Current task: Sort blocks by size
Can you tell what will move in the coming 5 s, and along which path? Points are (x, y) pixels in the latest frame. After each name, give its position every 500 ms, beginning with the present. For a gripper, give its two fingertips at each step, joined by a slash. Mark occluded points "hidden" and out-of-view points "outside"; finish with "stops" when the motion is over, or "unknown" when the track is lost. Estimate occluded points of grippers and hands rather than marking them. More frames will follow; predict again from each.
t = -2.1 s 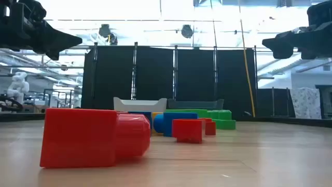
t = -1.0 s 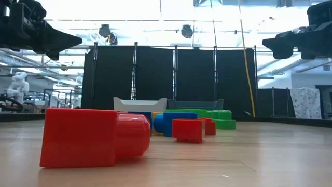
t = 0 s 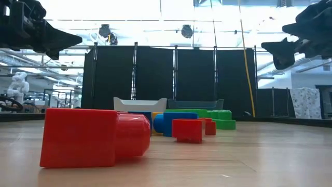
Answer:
robot's left gripper: (82, 35)/(82, 35) (82, 21)/(82, 21) (95, 22)/(92, 17) (120, 54)/(125, 51) (121, 87)/(126, 88) (127, 92)/(131, 88) (125, 93)/(123, 92) (125, 95)/(119, 98) (125, 114)/(122, 119) stops
robot's right gripper: (280, 30)/(262, 45) (266, 38)/(256, 51) (264, 41)/(255, 51) (264, 41)/(255, 51) (264, 41)/(255, 51) (264, 42)/(255, 52) (262, 50)/(254, 58) (262, 53)/(253, 61) stops

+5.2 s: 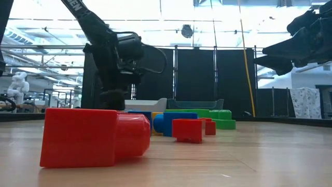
light blue block with round stud: (126, 115) (166, 80) hidden hidden hidden hidden hidden hidden hidden hidden hidden
large green studded block: (213, 119) (213, 119) (213, 119) (213, 119) (213, 119) (213, 119) (213, 119) (213, 118) (221, 98) (174, 52) (117, 2)
robot's left gripper: (128, 112)/(127, 115) (175, 61)/(178, 62) (182, 84)/(186, 85) (192, 82)/(194, 87) (221, 72)/(210, 82) (223, 88)/(211, 98) (222, 104)/(206, 114) (218, 113)/(209, 119) (221, 90)/(217, 94) (169, 48)/(171, 50) (115, 2)/outside

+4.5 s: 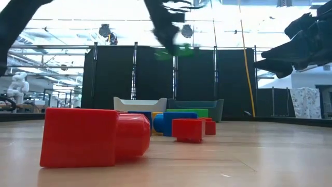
large green studded block: (174, 52) (117, 2) (37, 1) hidden hidden hidden hidden hidden hidden hidden hidden
robot's left gripper: (169, 48)/(171, 50) (115, 2)/outside outside outside outside outside (131, 48)/(105, 38) (132, 95)/(91, 99) (154, 66)/(111, 78) (187, 41)/(161, 56) (190, 45)/(163, 59)

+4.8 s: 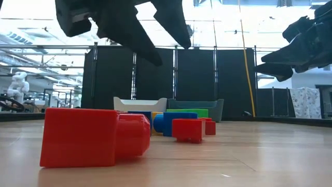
large red block with round studs: (95, 137) (95, 137) (95, 137) (95, 137) (95, 137) (95, 135) (121, 128) (149, 132) (149, 132) (149, 132) (153, 132)
robot's left gripper: (192, 37)/(166, 52) (181, 53)/(147, 69) (161, 49)/(90, 64) (159, 87)/(83, 102) (164, 105)/(79, 115) (152, 120)/(86, 126) (155, 95)/(118, 102) (139, 91)/(137, 91) (167, 73)/(143, 78) (177, 79)/(133, 89) (171, 91)/(118, 99)

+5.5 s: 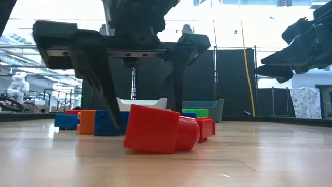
large red block with round studs: (161, 130) (164, 124) (157, 111) hidden hidden hidden hidden hidden hidden hidden hidden
small blue four-stud block: (107, 123) (107, 123) (107, 123) (100, 123) (92, 123) (85, 123) (85, 123) (85, 123) (85, 123) (85, 123) (88, 115)
small orange block: (88, 122) (88, 122) (88, 122) (81, 122) (74, 122) (66, 122) stops
small dark blue block: hidden (140, 123) (140, 123) (135, 123) (131, 122) (126, 122) stops
robot's left gripper: (179, 106)/(125, 114) (170, 109)/(143, 113) (160, 108)/(157, 109) (125, 45)/(124, 44) outside outside outside (18, 15)/outside (114, 57)/(118, 53) (91, 85)/(99, 84) (84, 110)/(91, 113)

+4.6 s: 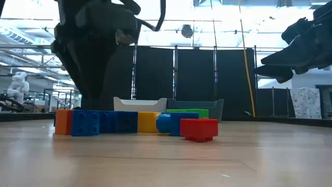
small blue four-stud block: (85, 123) (89, 113) (93, 103) (129, 45) (134, 72) (137, 85) (141, 92) hidden hidden hidden hidden
robot's left gripper: (90, 91)/(98, 90) (82, 115)/(89, 119) (90, 111)/(92, 113) (132, 45)/(136, 45) (135, 73)/(139, 73) (138, 99)/(142, 99) (142, 92)/(145, 92) (139, 91)/(147, 92) (172, 77)/(171, 78) (192, 71)/(181, 75) (191, 104)/(177, 111)

